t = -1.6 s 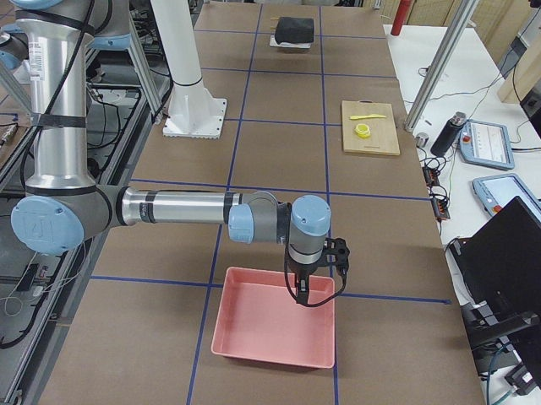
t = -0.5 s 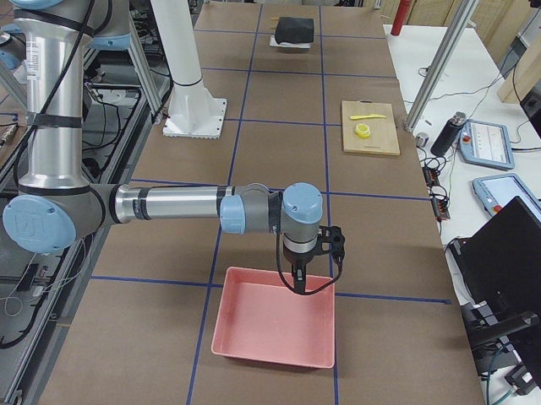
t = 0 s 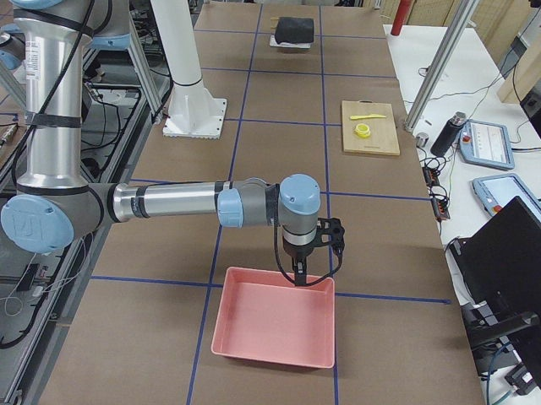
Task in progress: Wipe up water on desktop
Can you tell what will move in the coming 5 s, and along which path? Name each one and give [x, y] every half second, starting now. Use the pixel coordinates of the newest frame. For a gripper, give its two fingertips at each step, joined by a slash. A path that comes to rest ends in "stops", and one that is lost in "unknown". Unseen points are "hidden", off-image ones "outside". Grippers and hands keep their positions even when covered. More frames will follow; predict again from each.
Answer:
robot's left gripper: outside/[298, 2] outside/[303, 0] outside outside [322, 5]/[322, 10] [317, 15]/[318, 19] [315, 19]/[315, 22] stops

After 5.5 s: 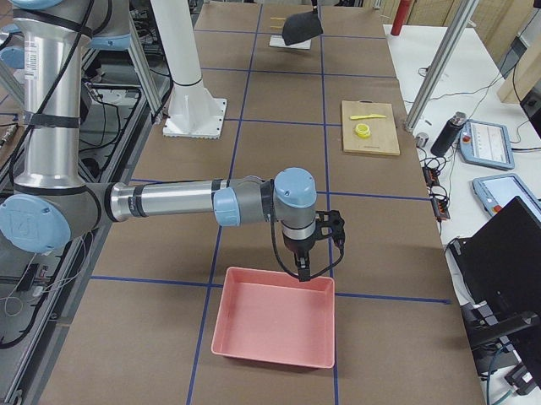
gray and pink cloth: [302, 28] [311, 31] [321, 34] [323, 42] [323, 52] [323, 57] [325, 57] [324, 64] [324, 70] [319, 72] [314, 72]
robot's left gripper: [317, 17]/[317, 17] [325, 12]/[325, 12] [332, 13]/[332, 13] [332, 26]/[332, 26] [332, 34]/[332, 34] [333, 34]/[334, 34] [335, 34]/[335, 33] [335, 38]/[335, 38] [336, 44]/[336, 44] [333, 48]/[334, 47] [325, 48]/[326, 47]
robot's right gripper: [300, 248]/[304, 277] [301, 243]/[306, 272] [302, 236]/[307, 265] [306, 222]/[313, 251] [309, 194]/[320, 220] [314, 163]/[324, 186] [319, 132]/[327, 153] [313, 102]/[320, 120] [302, 87]/[309, 103] [295, 82]/[302, 97] [295, 82]/[301, 97]

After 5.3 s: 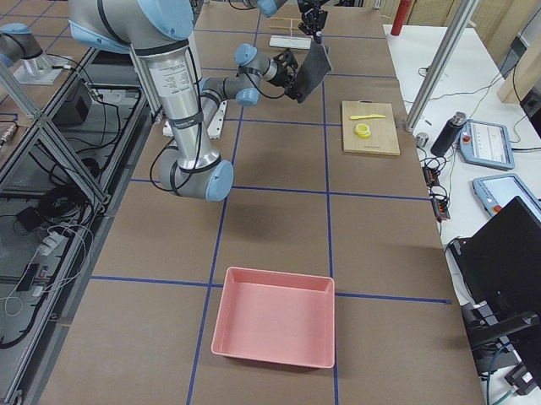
gray and pink cloth: [310, 72] [305, 68] [302, 65] [301, 64] [300, 64] [300, 64] [296, 74] [295, 95] [296, 97] [296, 99] [297, 104]
robot's left gripper: [320, 45]/[320, 45] [313, 42]/[313, 41] [304, 39]/[304, 39] [303, 39]/[303, 39] [303, 39]/[304, 38] [303, 39]/[304, 39] [306, 39]/[308, 39] [314, 35]/[325, 28] [321, 23]/[333, 16] [328, 16]/[334, 12] [330, 7]/[331, 9]
robot's right gripper: [295, 82]/[301, 97] [295, 82]/[301, 97] [295, 82]/[301, 97] [296, 83]/[301, 95] [300, 90]/[300, 90] [300, 89]/[300, 90] [300, 90]/[300, 90] [300, 91]/[300, 92] [299, 94]/[299, 94] [301, 95]/[301, 95] [308, 101]/[308, 101]

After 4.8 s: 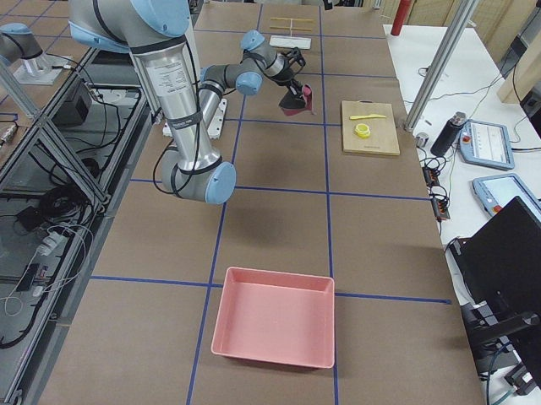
gray and pink cloth: [297, 100] [298, 107] [300, 115] [298, 122] [296, 130] [303, 149] [309, 159] [311, 154] [310, 154] stops
robot's left gripper: [329, 13]/[332, 12] outside/[330, 3] outside outside outside stops
robot's right gripper: [305, 98]/[305, 99] [311, 104]/[311, 105] [307, 112]/[307, 112] [305, 115]/[305, 115] [300, 125]/[300, 125] [309, 153]/[309, 153] [320, 177]/[321, 178] [314, 159]/[314, 160] [302, 129]/[302, 129] [300, 141]/[300, 142] [314, 178]/[314, 178]

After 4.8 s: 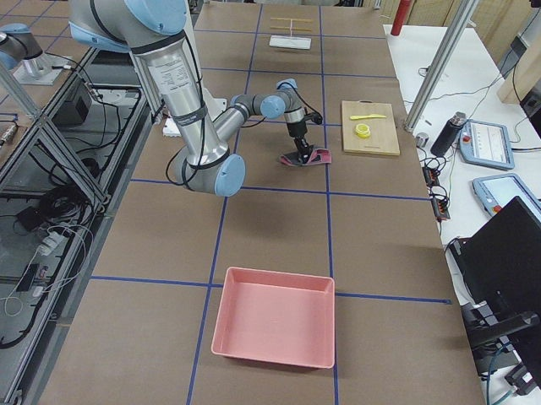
gray and pink cloth: [306, 158] [305, 150] [304, 143] [303, 135] [306, 123] [310, 110] [320, 118] [329, 154] [319, 199] [296, 248] [274, 297]
robot's right gripper: [306, 162]/[306, 162] [319, 191]/[320, 191] [316, 169]/[316, 169] [303, 131]/[303, 131] [302, 107]/[302, 107] [307, 100]/[307, 100] [325, 109]/[325, 109] [336, 143]/[336, 143] [327, 200]/[327, 201] [293, 259]/[294, 259] [270, 299]/[270, 300]

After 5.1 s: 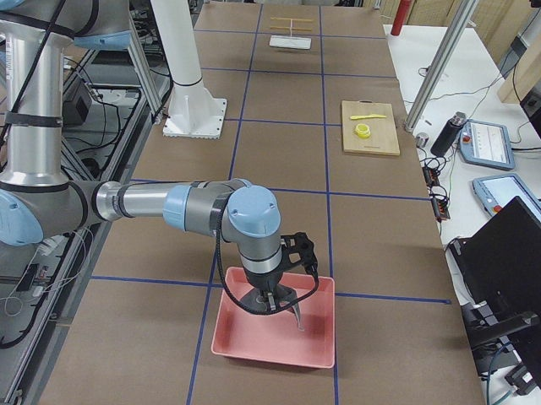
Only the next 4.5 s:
gray and pink cloth: [271, 302] [276, 311] [281, 320] [283, 324] stops
robot's right gripper: [270, 300]/[270, 301] [271, 287]/[277, 310] [272, 275]/[277, 310] [280, 271]/[284, 304] [281, 291]/[283, 324] [284, 290]/[284, 322] stops

